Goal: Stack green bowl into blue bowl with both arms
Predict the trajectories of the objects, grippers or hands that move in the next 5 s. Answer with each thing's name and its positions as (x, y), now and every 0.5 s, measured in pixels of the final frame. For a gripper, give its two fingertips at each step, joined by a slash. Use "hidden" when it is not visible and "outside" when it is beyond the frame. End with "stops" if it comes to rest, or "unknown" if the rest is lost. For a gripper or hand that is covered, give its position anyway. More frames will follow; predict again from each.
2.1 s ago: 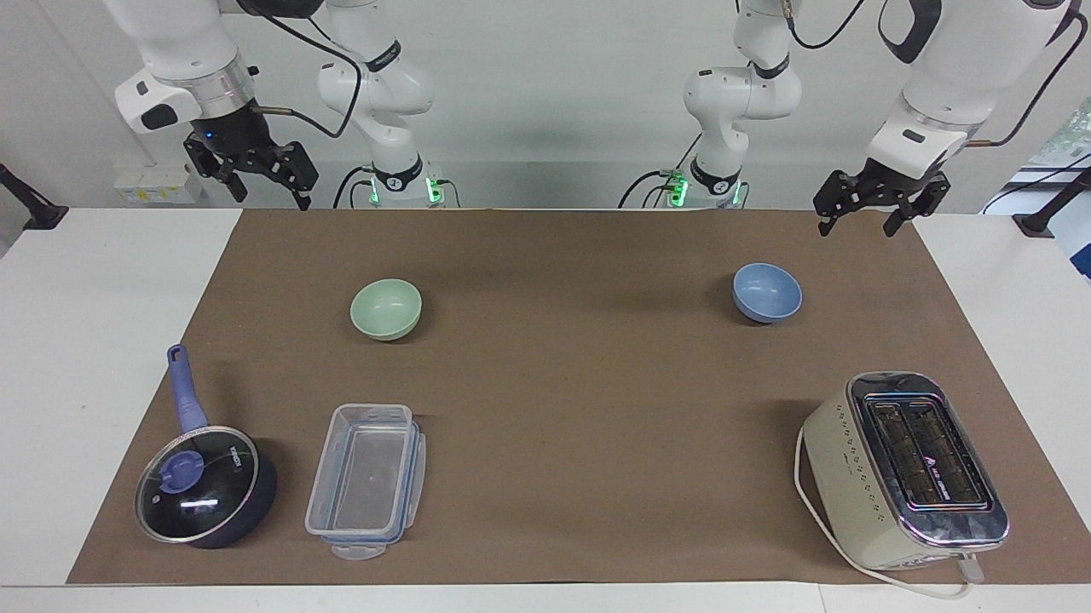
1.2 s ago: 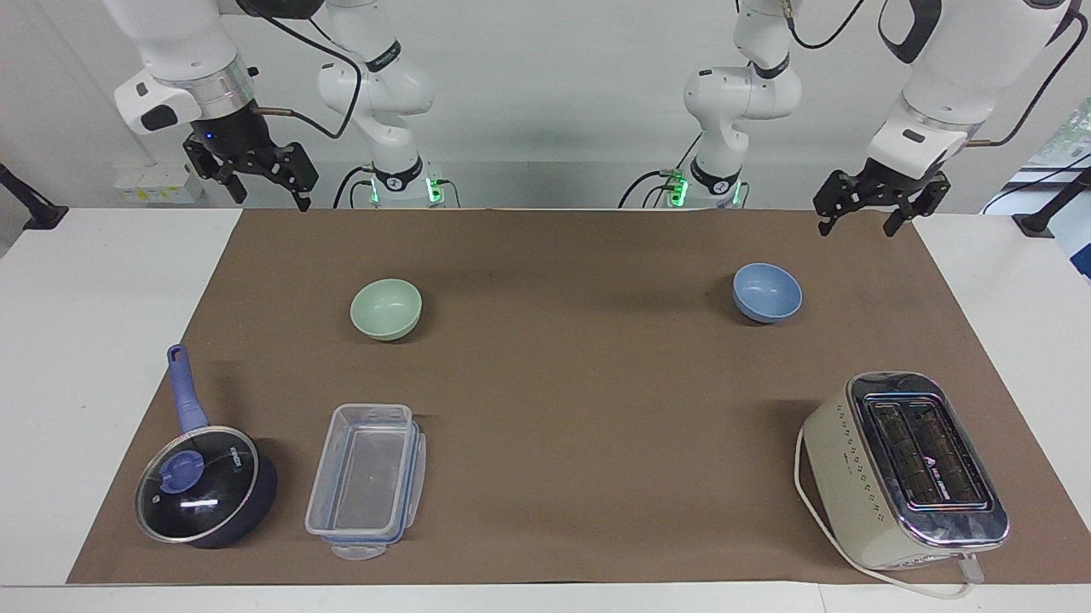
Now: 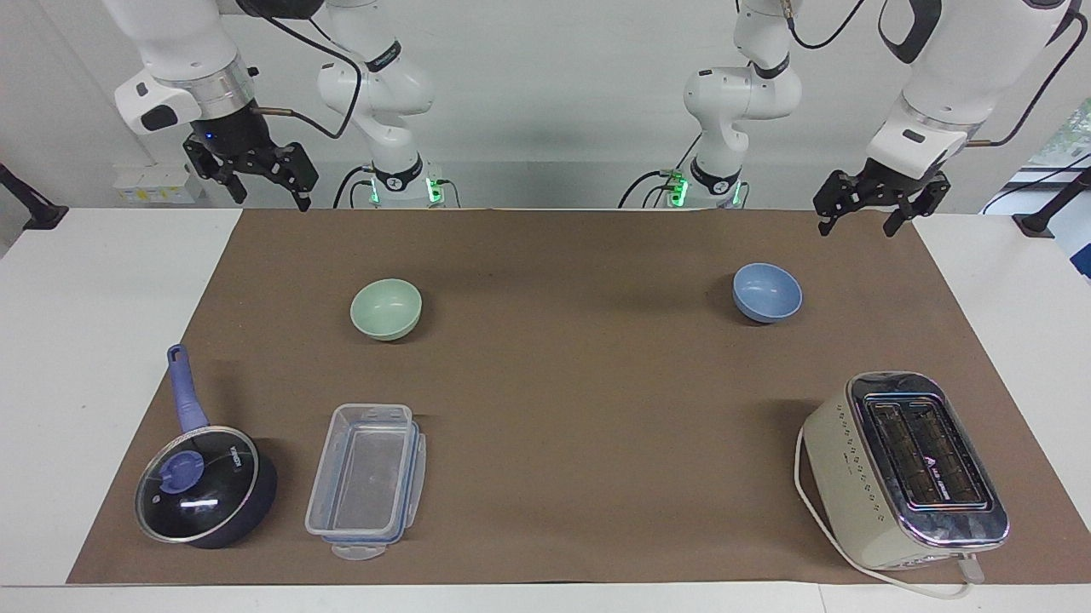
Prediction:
robot's left gripper: (827, 231)/(887, 231) (827, 231)/(887, 231) (827, 231)/(887, 231) (827, 231)/(887, 231) (835, 247)/(891, 246) (838, 266)/(890, 268) (817, 263)/(866, 266) (797, 275)/(843, 280) (779, 286)/(823, 292) (768, 297)/(808, 301) (783, 303)/(788, 303)

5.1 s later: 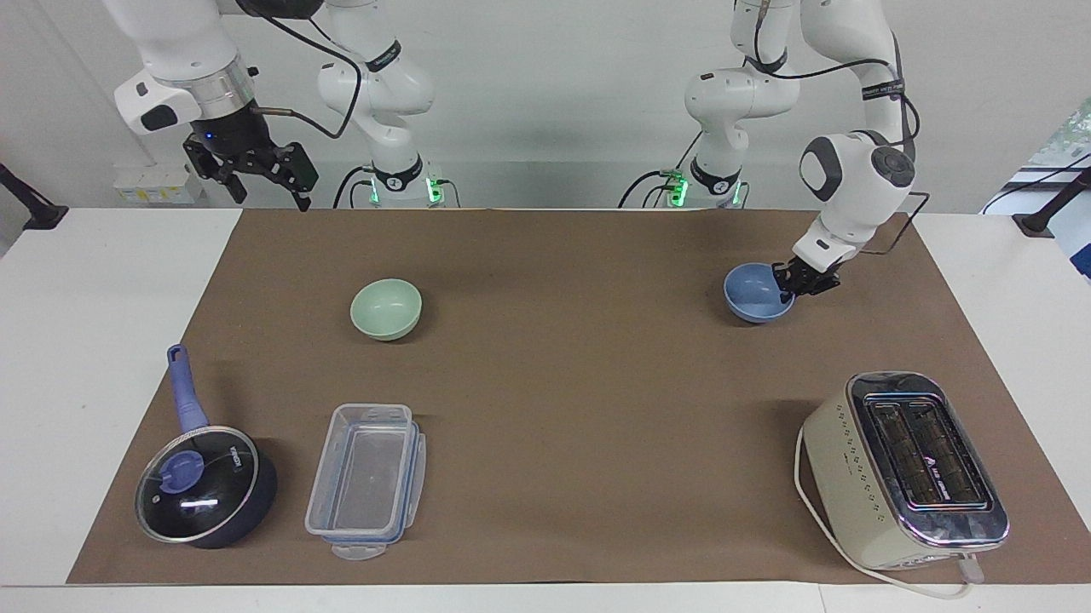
blue bowl: (759, 293) (769, 283) (704, 277) (611, 276) (569, 285) stops
robot's left gripper: (785, 302)/(788, 302) (798, 293)/(801, 293) (733, 289)/(736, 289) (633, 283)/(636, 283) (590, 296)/(593, 296) (582, 304)/(598, 306) (616, 305)/(659, 304) (700, 291)/(746, 291) (781, 272)/(835, 271) (824, 227)/(884, 226) (835, 228)/(894, 225)
robot's right gripper: (243, 198)/(303, 206) (243, 198)/(303, 206) (243, 198)/(303, 206) (243, 198)/(303, 206) (243, 197)/(303, 206) (242, 198)/(302, 206) (248, 209)/(307, 216) (277, 267)/(331, 274) (307, 315)/(354, 321) (324, 318)/(370, 319) (334, 316)/(371, 314)

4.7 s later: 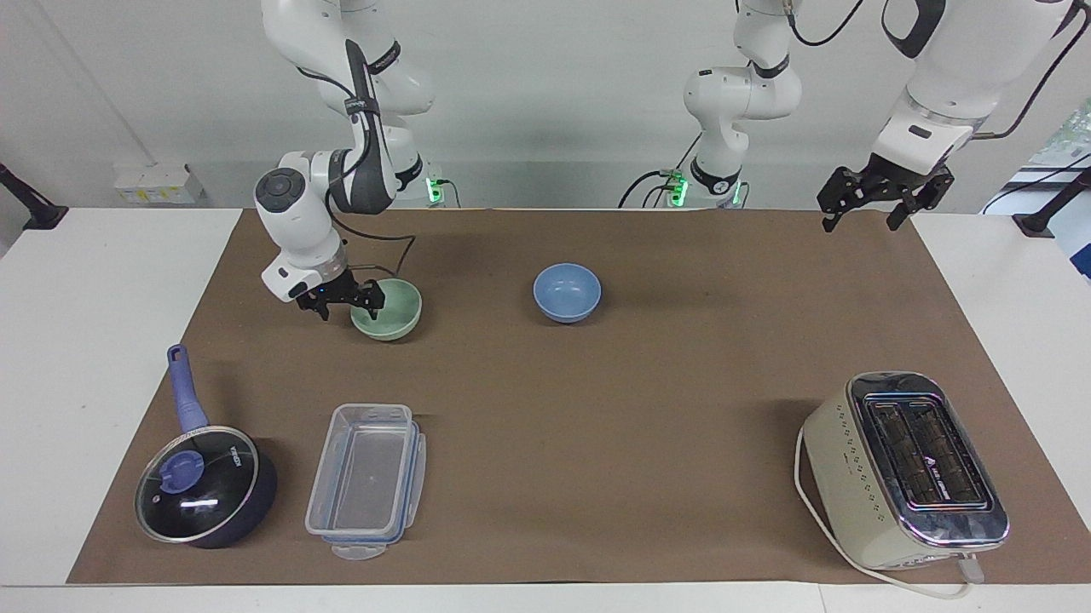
green bowl: (385, 310) (386, 310) (395, 304) (432, 286) (519, 262) (566, 256) (571, 275) (569, 281) stops
robot's right gripper: (327, 317)/(372, 317) (351, 312)/(370, 311) (363, 309)/(365, 308) (391, 296)/(394, 295) (492, 265)/(495, 265) (531, 260)/(534, 260) (537, 278)/(540, 278) (535, 281)/(539, 281) (520, 283)/(546, 283) (448, 264)/(493, 265) (326, 249)/(376, 254)

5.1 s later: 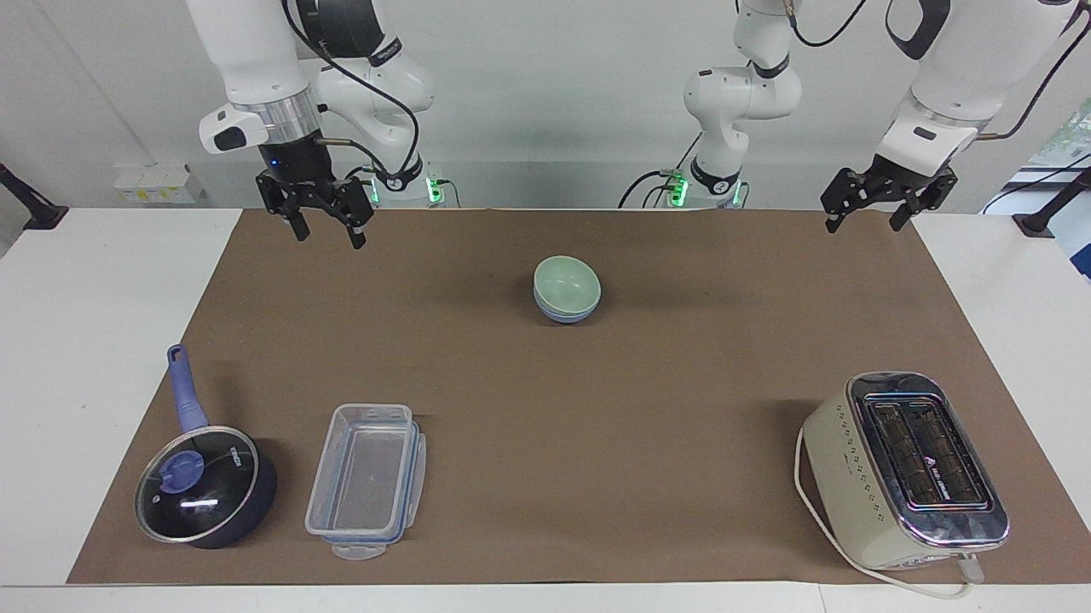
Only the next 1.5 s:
robot's right gripper: (307, 238)/(359, 246) (240, 205)/(300, 216) (234, 203)/(297, 212) (226, 204)/(290, 213)

